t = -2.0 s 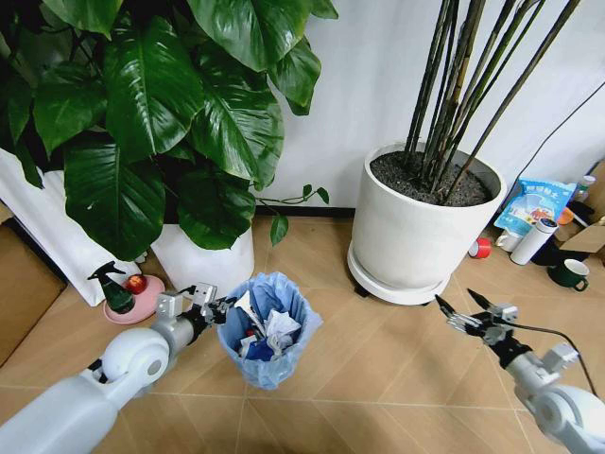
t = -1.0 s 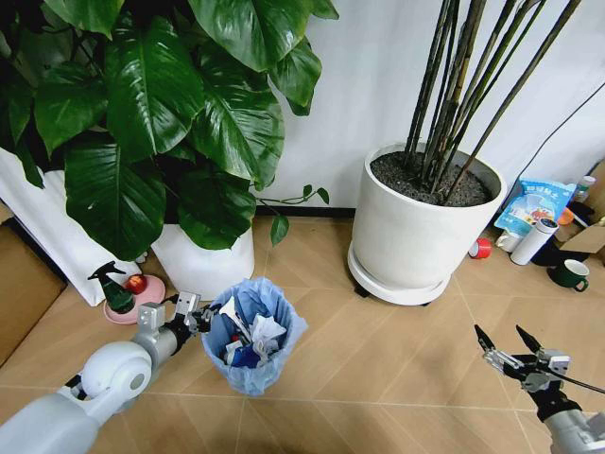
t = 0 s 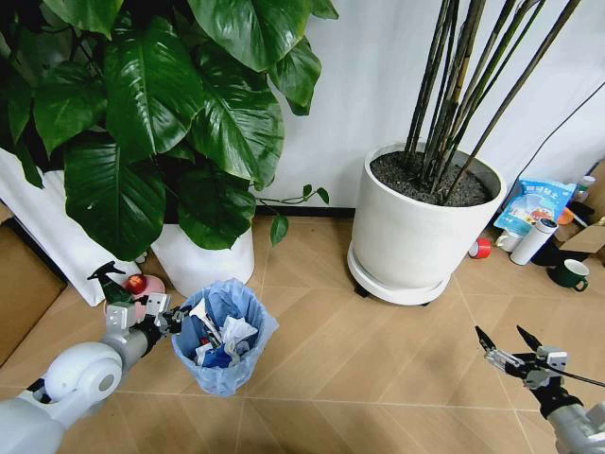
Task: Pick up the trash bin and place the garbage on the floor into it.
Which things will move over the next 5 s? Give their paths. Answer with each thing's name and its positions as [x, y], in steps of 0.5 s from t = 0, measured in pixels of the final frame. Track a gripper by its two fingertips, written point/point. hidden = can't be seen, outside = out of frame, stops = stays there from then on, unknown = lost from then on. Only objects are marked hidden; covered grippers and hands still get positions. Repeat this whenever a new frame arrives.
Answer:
trash bin with blue liner: [223, 337] [230, 335] [232, 335] [230, 334] [229, 330] [229, 327] stops

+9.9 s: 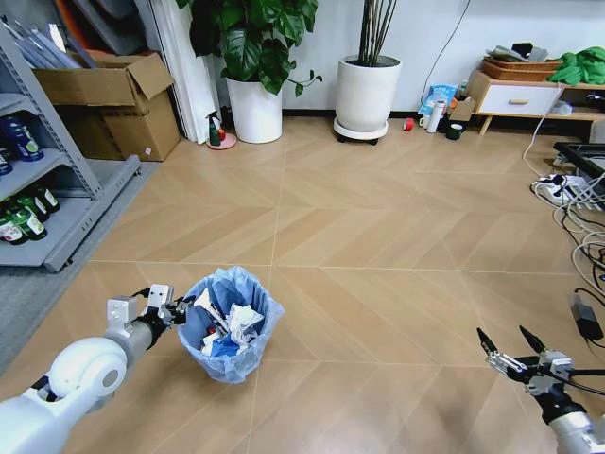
trash bin with blue liner: [230, 324] [230, 324] [220, 322] [197, 317] [189, 317] [194, 319] stops
robot's left gripper: [192, 298]/[192, 298] [192, 298]/[192, 298] [191, 298]/[191, 298] [159, 302]/[163, 302] [135, 293]/[159, 290] [130, 254]/[166, 250] [105, 248]/[145, 243] [99, 260]/[141, 255] [97, 274]/[139, 268] [95, 289]/[137, 283] [95, 289]/[137, 283]

